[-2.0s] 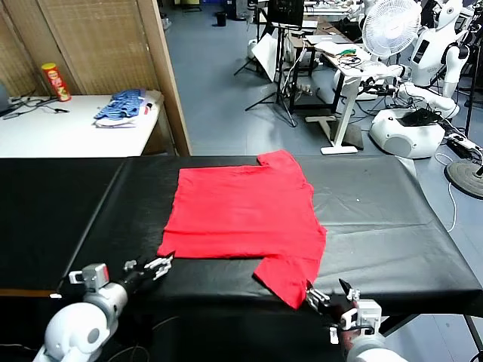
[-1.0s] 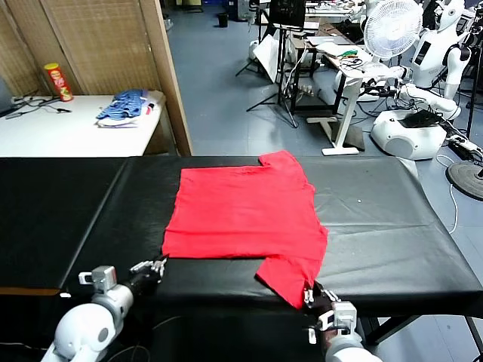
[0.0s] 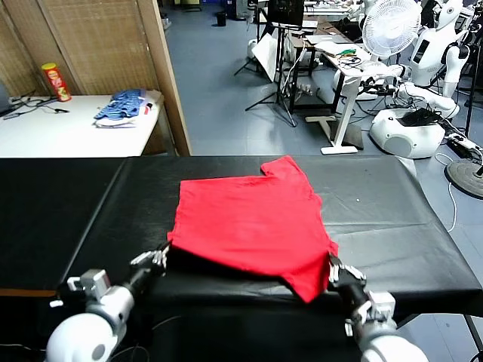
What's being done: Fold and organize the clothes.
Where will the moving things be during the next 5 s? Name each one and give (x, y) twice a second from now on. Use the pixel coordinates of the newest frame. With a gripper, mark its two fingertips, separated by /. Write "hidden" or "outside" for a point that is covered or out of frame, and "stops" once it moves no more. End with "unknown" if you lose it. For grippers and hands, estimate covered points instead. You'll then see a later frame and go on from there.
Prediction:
red T-shirt: (255, 222) (250, 211) (249, 208) (249, 210) (247, 219) (245, 229) (244, 236) stops
robot's left gripper: (168, 231)/(170, 231) (171, 218)/(173, 218) (162, 226)/(179, 227) (170, 245)/(189, 244) (169, 249)/(171, 249) (162, 283)/(165, 283) (139, 279)/(169, 279) (153, 219)/(179, 217) (165, 201)/(187, 199) (170, 198)/(190, 196) (182, 194)/(184, 194)
robot's right gripper: (322, 222)/(320, 222) (311, 212)/(308, 212) (335, 227)/(309, 231) (324, 238)/(315, 239) (324, 249)/(322, 249) (326, 273)/(320, 274) (349, 253)/(319, 257) (334, 192)/(308, 195) (313, 175)/(291, 178) (304, 181)/(289, 182) (295, 174)/(293, 174)

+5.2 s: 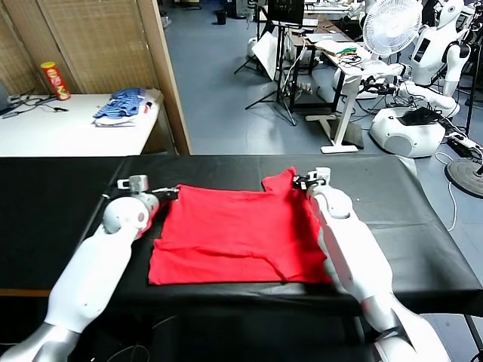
red T-shirt: (242, 232) (235, 234) (234, 239) (234, 244) (234, 249) (232, 248) (230, 246) (228, 245) (228, 246) (229, 246) (224, 245)
robot's left gripper: (179, 188)/(181, 188) (166, 198)/(168, 198) (158, 220)/(160, 220) (159, 234)/(162, 235) (143, 222)/(171, 223) (157, 229)/(180, 226) (169, 233)/(171, 233) (161, 219)/(164, 220) (143, 220)/(169, 220) (145, 239)/(171, 236) (159, 242)/(165, 241)
robot's right gripper: (294, 170)/(293, 170) (313, 196)/(311, 196) (312, 222)/(310, 223) (312, 231)/(303, 233) (333, 209)/(307, 212) (316, 211)/(294, 212) (308, 213)/(301, 213) (303, 217)/(300, 217) (323, 216)/(296, 218) stops

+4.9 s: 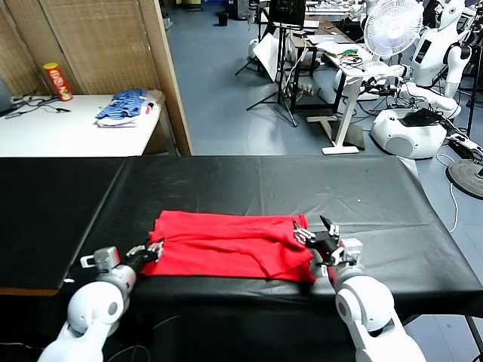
red T-shirt: (229, 246) (202, 241) (183, 237) (201, 236) (212, 237) (212, 239) (212, 239) (212, 239) (212, 239) (184, 237) (111, 216)
robot's left gripper: (156, 243)/(168, 241) (127, 230)/(131, 230) (144, 223)/(148, 223) (214, 222)/(217, 222) (223, 220)/(232, 220) (193, 213)/(219, 211) (161, 227)/(187, 223) (163, 236)/(185, 227) (175, 239)/(187, 230) (157, 229)/(160, 229) (92, 197)/(96, 199)
robot's right gripper: (320, 215)/(292, 218) (335, 220)/(306, 221) (344, 223)/(315, 223) (347, 226)/(317, 225) (328, 219)/(300, 220) (274, 209)/(247, 216) (264, 214)/(240, 228) (273, 209)/(246, 217) (290, 205)/(261, 211) (318, 217)/(287, 221) (319, 221)/(288, 224)

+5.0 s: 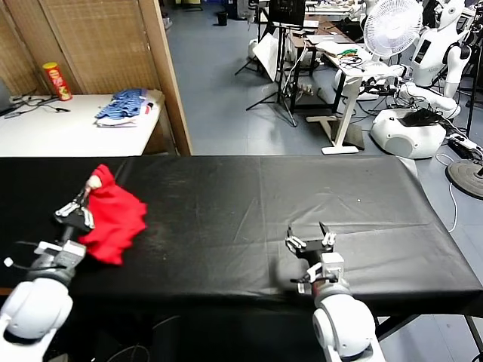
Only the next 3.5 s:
red T-shirt: (111, 216) (138, 237) (159, 242) (159, 242) (171, 235) (184, 231) (198, 227) (207, 225)
robot's left gripper: (92, 197)/(96, 199) (160, 227)/(162, 228) (194, 221)/(215, 229) (172, 213)/(202, 223) (158, 217)/(190, 225) (148, 222)/(179, 228) (135, 237)/(167, 239) (138, 275)/(170, 278)
robot's right gripper: (319, 221)/(288, 224) (315, 226)/(285, 230) (271, 238)/(244, 243) (220, 232)/(196, 230) (204, 217)/(202, 217) (261, 198)/(251, 210) (314, 225)/(286, 239) (343, 276)/(308, 280)

